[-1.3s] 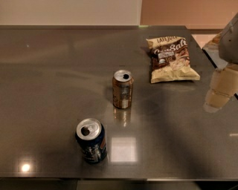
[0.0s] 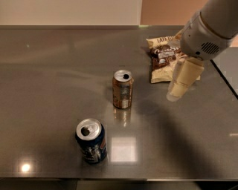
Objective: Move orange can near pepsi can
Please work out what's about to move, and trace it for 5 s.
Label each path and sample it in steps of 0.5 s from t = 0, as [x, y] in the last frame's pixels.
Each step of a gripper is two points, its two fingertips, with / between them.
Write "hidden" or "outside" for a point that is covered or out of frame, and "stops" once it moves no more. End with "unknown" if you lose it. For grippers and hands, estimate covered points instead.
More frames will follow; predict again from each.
orange can: [123, 89] [123, 89] [123, 89] [123, 89] [123, 89] [123, 88] [123, 91] [125, 96] [124, 110] [123, 128] [121, 138]
robot gripper: [169, 43]/[171, 99] [149, 44]/[150, 95] [133, 47]/[133, 96] [125, 54]/[127, 101] [120, 62]/[122, 101] [116, 71]/[118, 94] [115, 77]/[119, 95] [116, 81]/[122, 101] [114, 94]/[123, 117] [111, 111]/[123, 138] [109, 122]/[122, 150]

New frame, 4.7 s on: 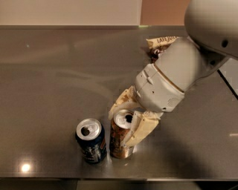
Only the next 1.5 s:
orange can: [122, 134] [121, 139] [119, 140] [119, 137]
robot gripper: [110, 117]/[123, 145] [108, 123]/[121, 150] [106, 126]/[118, 153] [105, 120]/[118, 150]

